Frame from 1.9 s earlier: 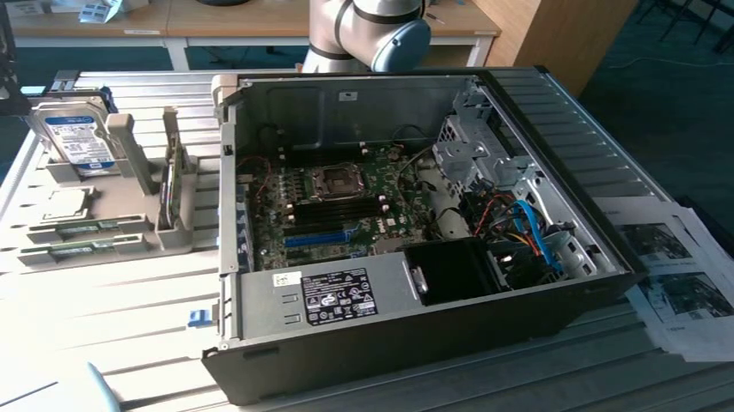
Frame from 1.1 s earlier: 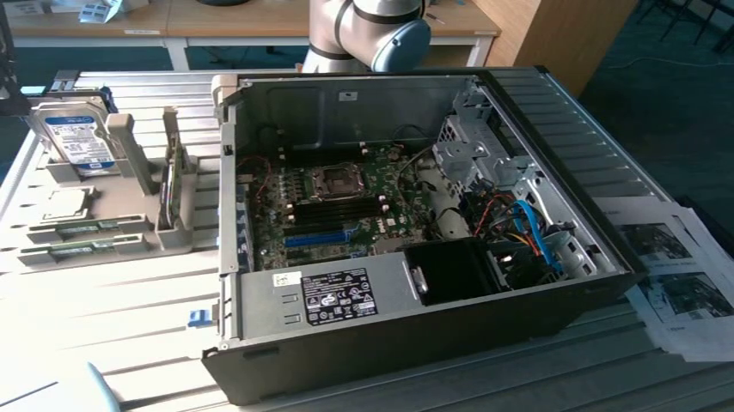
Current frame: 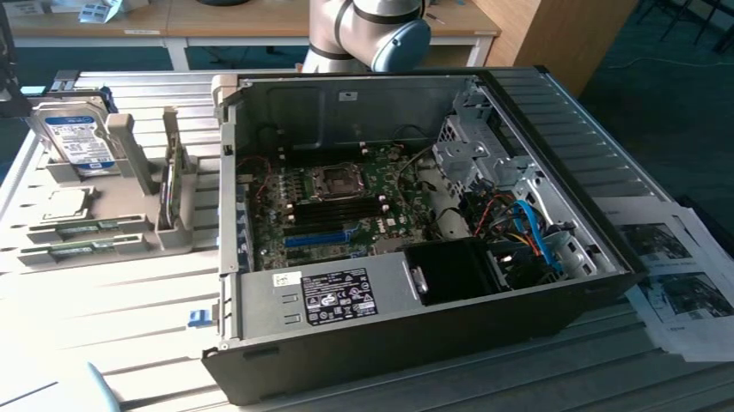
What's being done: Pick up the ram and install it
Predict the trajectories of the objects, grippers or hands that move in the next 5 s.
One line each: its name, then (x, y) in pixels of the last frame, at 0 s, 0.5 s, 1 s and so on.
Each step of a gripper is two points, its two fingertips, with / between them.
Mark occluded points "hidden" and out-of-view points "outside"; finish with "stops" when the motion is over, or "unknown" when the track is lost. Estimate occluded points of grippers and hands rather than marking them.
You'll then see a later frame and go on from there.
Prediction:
black robot gripper: (20, 116)/(28, 109) (21, 118)/(29, 112) (25, 123)/(33, 116) (27, 128)/(35, 121) (30, 134)/(38, 126) (33, 138)/(41, 130) (35, 143)/(43, 134) (38, 147)/(46, 139) (40, 151)/(48, 143) (42, 156)/(50, 148) (44, 159)/(52, 151)

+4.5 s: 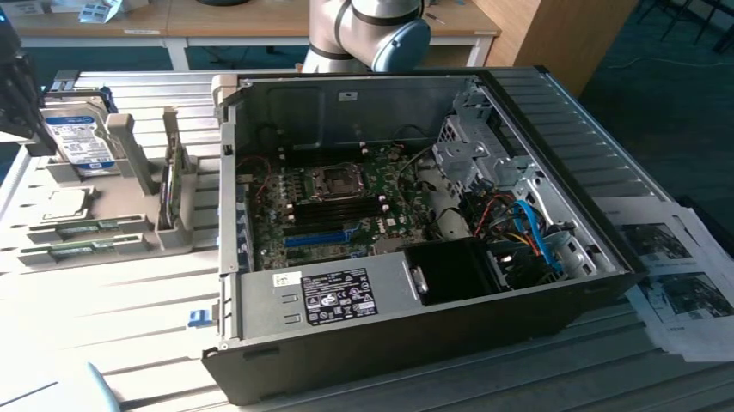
black robot gripper: (42, 156)/(50, 148) (44, 159)/(52, 151) (46, 162)/(54, 154) (48, 165)/(56, 157) (50, 168)/(58, 160) (51, 171)/(59, 163) (52, 174)/(60, 166) (53, 178)/(61, 170) (54, 181)/(62, 172) (55, 185)/(63, 176) (56, 188)/(64, 179)

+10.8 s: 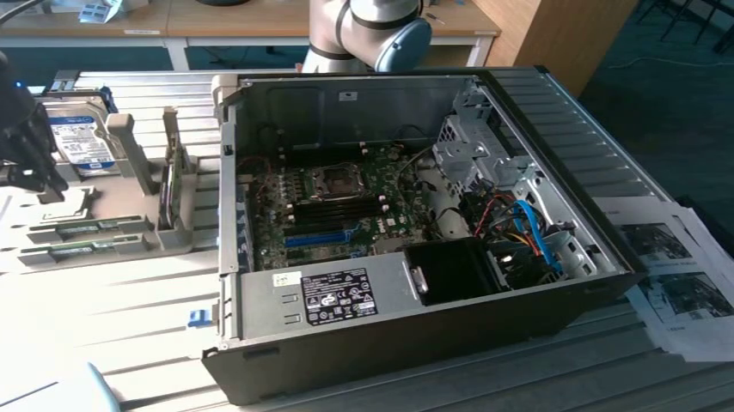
black robot gripper: (52, 203)/(61, 192) (52, 203)/(61, 192) (52, 203)/(61, 193) (53, 205)/(63, 195) (55, 208)/(64, 198) (58, 211)/(67, 201) (61, 215)/(69, 205) (62, 217)/(70, 207) stops

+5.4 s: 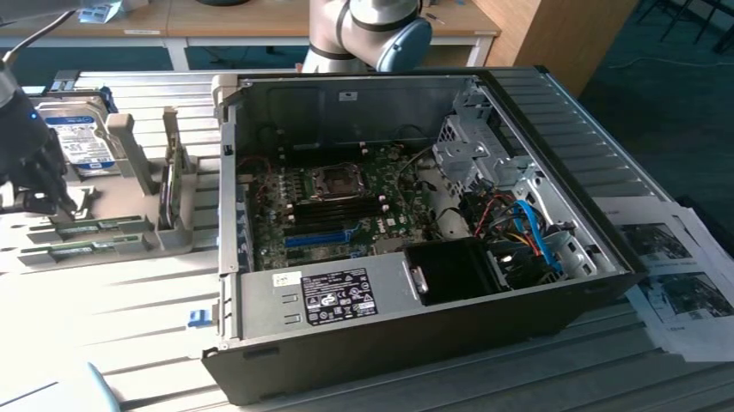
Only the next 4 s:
black robot gripper: (63, 224)/(71, 214) (62, 227)/(70, 217) (60, 230)/(68, 219) (60, 232)/(68, 221) (61, 234)/(69, 223) (62, 234)/(70, 224) stops

